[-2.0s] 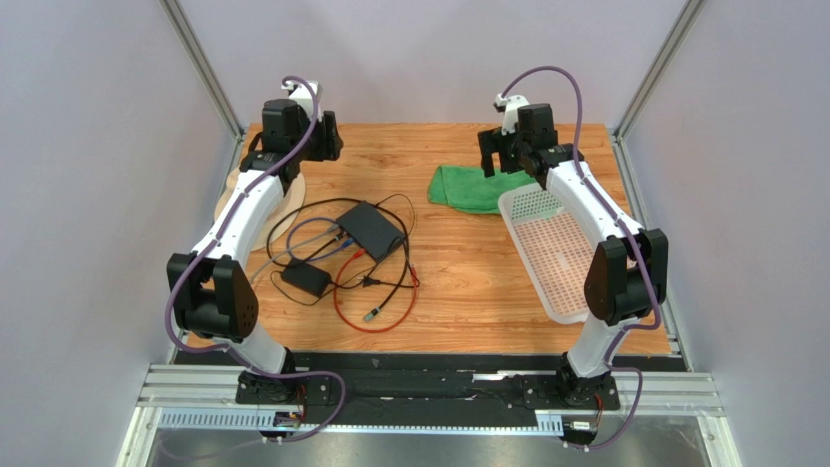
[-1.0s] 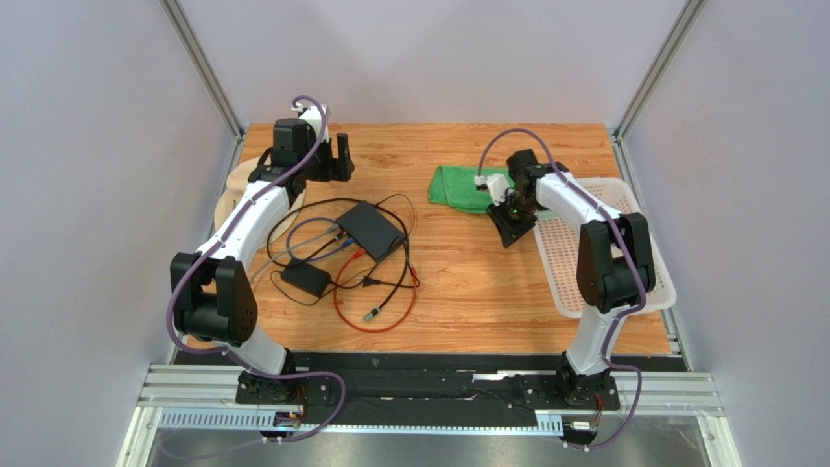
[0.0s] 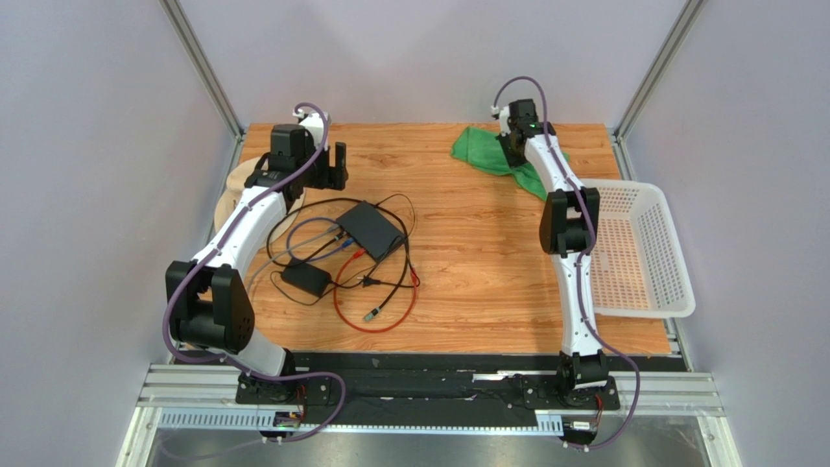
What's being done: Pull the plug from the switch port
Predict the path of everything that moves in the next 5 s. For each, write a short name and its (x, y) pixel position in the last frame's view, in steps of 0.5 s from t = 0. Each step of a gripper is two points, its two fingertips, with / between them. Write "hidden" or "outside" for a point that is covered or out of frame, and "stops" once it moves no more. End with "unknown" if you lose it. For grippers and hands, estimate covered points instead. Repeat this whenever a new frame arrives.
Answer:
black network switch: (371, 230) (371, 230) (372, 230) (377, 234) (388, 242) (393, 245) (393, 245) (393, 245) (400, 245) (422, 243) (441, 240)
grey ethernet cable: (296, 252) (296, 252) (296, 252) (299, 252) (306, 254) (309, 254) (309, 254) (309, 254) (315, 254) (331, 253) (343, 241)
blue ethernet cable: (316, 239) (316, 239) (317, 239) (319, 239) (329, 238) (332, 237) (332, 237) (332, 237) (339, 239) (361, 232) (389, 214)
red ethernet cable: (375, 296) (375, 296) (375, 296) (375, 297) (372, 304) (371, 306) (371, 306) (371, 306) (377, 307) (389, 301) (392, 287)
black ethernet cable: (340, 243) (340, 243) (340, 243) (344, 243) (356, 244) (361, 245) (361, 245) (361, 245) (368, 246) (390, 243) (414, 232)
black power adapter with cord: (327, 272) (327, 272) (327, 272) (328, 272) (330, 274) (331, 275) (331, 275) (331, 275) (334, 277) (351, 282) (359, 283)
robot's left gripper: (317, 172)/(346, 175) (329, 203)/(355, 205) (338, 214)/(360, 216) (365, 208)/(378, 210) (380, 195)/(396, 197) (348, 216)/(363, 216) (343, 233)/(356, 233) (343, 243)/(350, 244) (360, 250)/(360, 250) (381, 243)/(381, 243) (405, 224)/(405, 224)
robot's right gripper: (518, 165)/(518, 165) (450, 174)/(461, 171) (455, 200)/(465, 198) (462, 206)/(473, 202) (477, 211)/(489, 206) (470, 198)/(481, 194) (462, 205)/(473, 200) (461, 207)/(473, 203) (465, 217)/(477, 213) (475, 223)/(487, 217) (488, 219)/(501, 215)

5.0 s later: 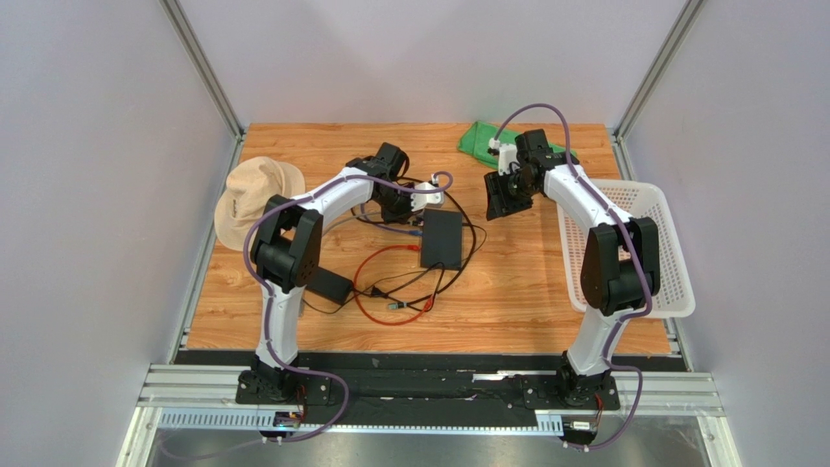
robot's left gripper: (406, 223)/(406, 223) (393, 214)/(398, 226) (382, 219)/(389, 226) (380, 226)/(387, 233) (389, 195)/(398, 201) (408, 213)/(415, 216) (428, 219)/(428, 219) (430, 225)/(430, 225) (433, 223)/(433, 223) stops
robot's right gripper: (488, 218)/(501, 214) (473, 202)/(482, 201) (456, 209)/(460, 208) (460, 222)/(464, 221) (457, 202)/(473, 198) (481, 228)/(493, 217) (476, 233)/(484, 222) (472, 237)/(476, 227) (469, 243)/(471, 237) (470, 243)/(471, 237) (471, 237)/(471, 234)

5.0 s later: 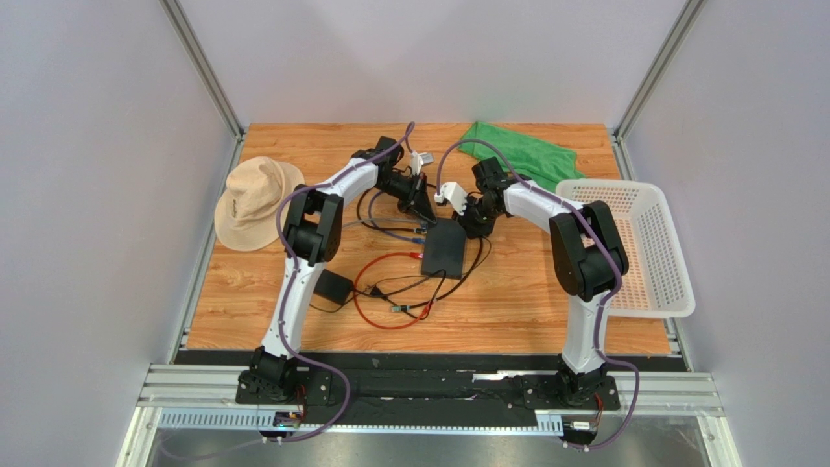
black ethernet cable: (421, 232) (421, 232) (421, 232) (421, 232) (421, 232) (421, 232) (433, 229) (440, 225) stops
robot's left gripper: (437, 222)/(437, 222) (437, 222)/(437, 222) (437, 222)/(437, 222) (437, 222)/(437, 222) (436, 221)/(436, 221) (436, 221)/(436, 221) (435, 221)/(435, 221) (422, 202)/(422, 202) (404, 185)/(404, 185) (396, 194)/(396, 194) (372, 187)/(382, 191)
robot's right gripper: (471, 236)/(471, 235) (470, 241)/(470, 241) (472, 242)/(472, 241) (473, 242)/(473, 241) (471, 243)/(472, 242) (471, 241)/(471, 241) (494, 245)/(494, 245) (527, 233)/(527, 233) (508, 220)/(508, 219) (523, 273)/(523, 273) (488, 239)/(508, 215)

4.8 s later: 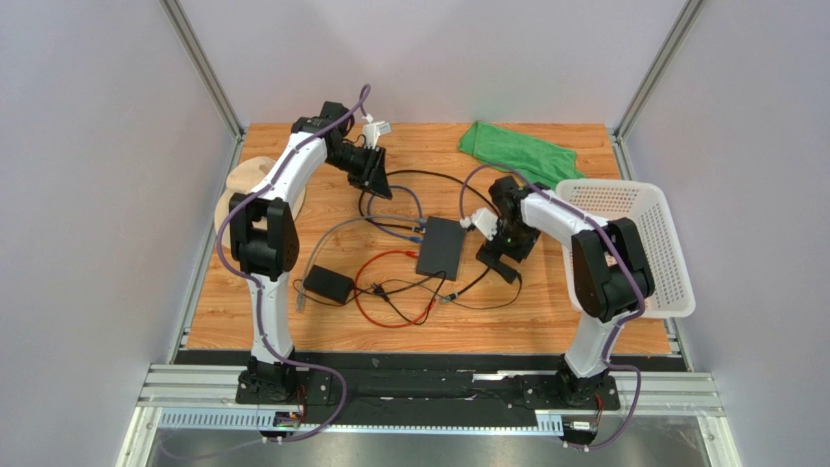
black network switch: (441, 248) (441, 248) (441, 248) (440, 249) (430, 252) (424, 256) stops
grey ethernet cable: (344, 240) (344, 240) (344, 240) (344, 240) (334, 259) (325, 274) stops
blue ethernet cable: (396, 214) (396, 214) (396, 214) (395, 214) (378, 225) (366, 235) stops
red ethernet cable: (392, 291) (392, 291) (392, 291) (392, 291) (387, 301) (384, 311) stops
black ethernet cable: (434, 222) (434, 222) (434, 222) (434, 222) (417, 227) (403, 232) stops
robot's left gripper: (386, 196)/(391, 196) (360, 196)/(370, 202) (368, 201)/(377, 207) (376, 204)/(385, 209) (380, 217)/(389, 219) (376, 243)/(384, 244) (381, 218)/(389, 218) (384, 228)/(392, 226) (391, 234)/(398, 233) stops
robot's right gripper: (510, 281)/(526, 255) (454, 231)/(474, 218) (447, 219)/(470, 210) (445, 231)/(468, 221) (432, 235)/(448, 224) (423, 236)/(439, 223) (427, 210)/(443, 196) (422, 230)/(429, 224) (426, 244)/(427, 243) stops

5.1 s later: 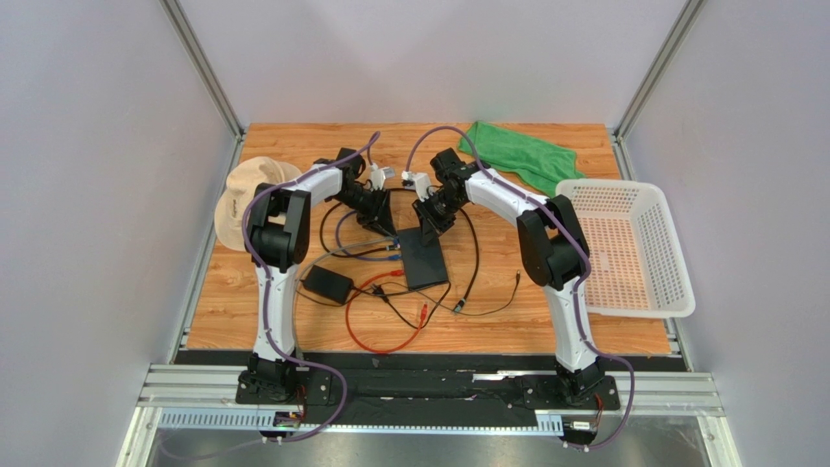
robot's left gripper: (394, 236)/(397, 236) (396, 237)/(398, 237) (397, 237)/(399, 237) (399, 236)/(399, 236) (393, 237)/(398, 236) (396, 239)/(400, 238) (398, 240)/(400, 239) (398, 241)/(400, 240) (397, 241)/(399, 241) (386, 247)/(387, 247) (382, 247)/(384, 247)

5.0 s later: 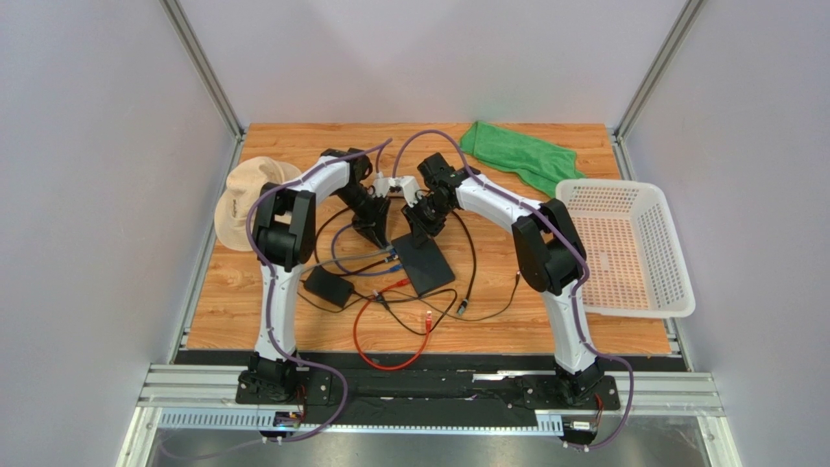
grey ethernet cable: (318, 282) (318, 282) (318, 282) (318, 282) (318, 282) (313, 281) (302, 273) (269, 250) (258, 254) stops
robot's left gripper: (382, 247)/(384, 247) (376, 246)/(383, 244) (386, 251)/(391, 248) (389, 251)/(393, 249) (390, 251)/(390, 251) (381, 259)/(381, 259) (374, 248)/(374, 248) (319, 209)/(319, 209) (294, 183)/(302, 186) (344, 211)/(344, 211) (395, 243)/(395, 243)
robot's right gripper: (417, 245)/(418, 244) (417, 245)/(418, 244) (417, 245)/(419, 244) (419, 246)/(420, 245) (419, 246)/(420, 245) (419, 248)/(419, 246) (419, 247)/(419, 246) (419, 247)/(419, 246) (419, 247)/(419, 246) (425, 243)/(426, 242) (460, 240)/(462, 238)

